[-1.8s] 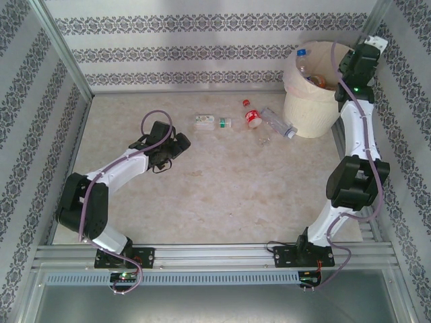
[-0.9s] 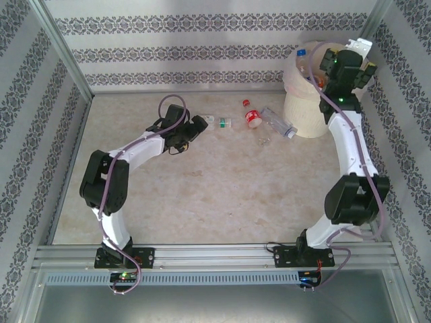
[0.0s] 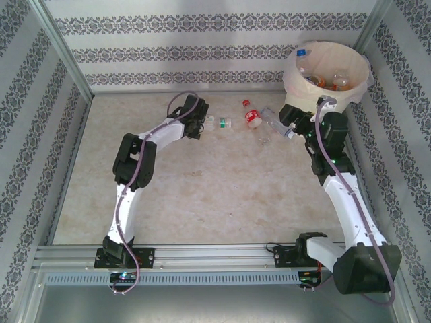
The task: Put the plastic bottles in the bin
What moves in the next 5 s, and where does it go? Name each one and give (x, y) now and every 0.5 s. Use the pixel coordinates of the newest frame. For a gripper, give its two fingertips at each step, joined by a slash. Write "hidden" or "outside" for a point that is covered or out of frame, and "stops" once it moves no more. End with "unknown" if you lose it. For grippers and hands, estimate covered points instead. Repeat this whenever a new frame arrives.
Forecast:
small clear bottle with green band: (212, 122) (213, 123) (210, 130) (210, 130) (211, 129) (210, 129) (222, 122) (259, 98) (310, 57) (324, 53) (329, 64)
robot's left gripper: (198, 130)/(203, 110) (198, 131)/(202, 115) (194, 128)/(200, 118) (195, 115)/(204, 109) (196, 119)/(205, 114) (196, 117)/(205, 112) (194, 117)/(210, 108) (181, 123)/(197, 114) (175, 128)/(194, 120) (172, 131)/(192, 124) (172, 131)/(192, 124)
robot's right gripper: (286, 106)/(307, 113) (286, 112)/(306, 119) (267, 119)/(288, 123) (224, 132)/(243, 130) (198, 129)/(217, 123) (197, 126)/(209, 121) (200, 123)/(210, 119) (251, 94)/(262, 96) (315, 43)/(320, 53) (332, 39)/(333, 52) (343, 41)/(342, 66)

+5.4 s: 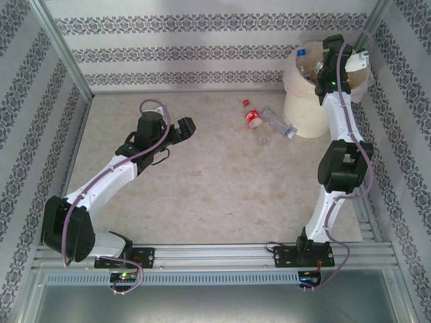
clear bottle with pale cap: (277, 122) (277, 122) (277, 122) (277, 122) (276, 124) (272, 128) (267, 132) (268, 96) (314, 48) (333, 49) (327, 66)
cola bottle with red label: (256, 122) (256, 122) (256, 122) (256, 122) (254, 123) (247, 124) (237, 127) (235, 127) (241, 125) (246, 125) (251, 123)
robot's left gripper: (172, 132)/(192, 124) (171, 135)/(190, 126) (170, 138)/(189, 128) (172, 139)/(191, 129) (175, 139)/(194, 129) (175, 139)/(194, 130) (182, 142)/(200, 133) (195, 146)/(211, 138) stops
robot's right gripper: (337, 41)/(340, 66) (298, 32)/(319, 46) (256, 79)/(278, 75) (260, 106)/(273, 100) (269, 121)/(279, 114) (264, 131)/(274, 123) (260, 134)/(268, 128) (261, 97)/(270, 93) (308, 44)/(321, 43) (329, 45)/(343, 48) (323, 61)/(344, 66)

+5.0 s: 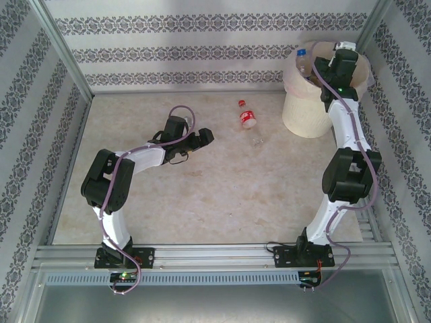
cola bottle with red label: (251, 123) (252, 123) (248, 124) (248, 124) (249, 120) (250, 113) (252, 107) (275, 74) (316, 50) (333, 49) (339, 56)
robot's left gripper: (195, 146)/(212, 138) (196, 146)/(212, 138) (196, 146)/(213, 138) (189, 144)/(206, 135) (181, 141)/(199, 132) (179, 143)/(197, 133) (178, 143)/(196, 134) (184, 143)/(201, 134) stops
robot's right gripper: (323, 61)/(343, 66) (311, 60)/(336, 65) (278, 66)/(304, 66) (240, 106)/(262, 99) (240, 120)/(260, 115) (243, 122)/(255, 120) (246, 115)/(257, 113) (259, 71)/(272, 70) (309, 38)/(323, 40) (338, 44)/(352, 49) (339, 52)/(355, 53)

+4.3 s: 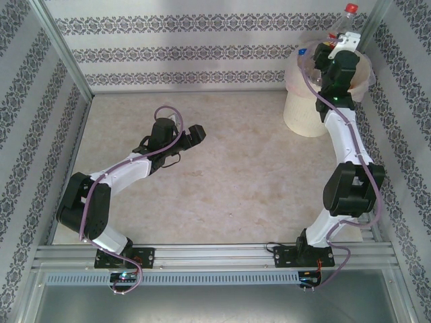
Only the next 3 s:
cola bottle with red label: (331, 46) (337, 53) (343, 60) stops
robot's left gripper: (186, 141)/(203, 132) (186, 140)/(203, 131) (187, 140)/(204, 132) (186, 140)/(203, 132) (152, 131)/(175, 123) (96, 157)/(121, 147) (114, 158)/(138, 154)
robot's right gripper: (326, 42)/(341, 46) (340, 55)/(355, 57) (329, 62)/(352, 61) (330, 49)/(360, 55) (325, 85)/(350, 96) (306, 143)/(328, 154) (283, 148)/(306, 151)

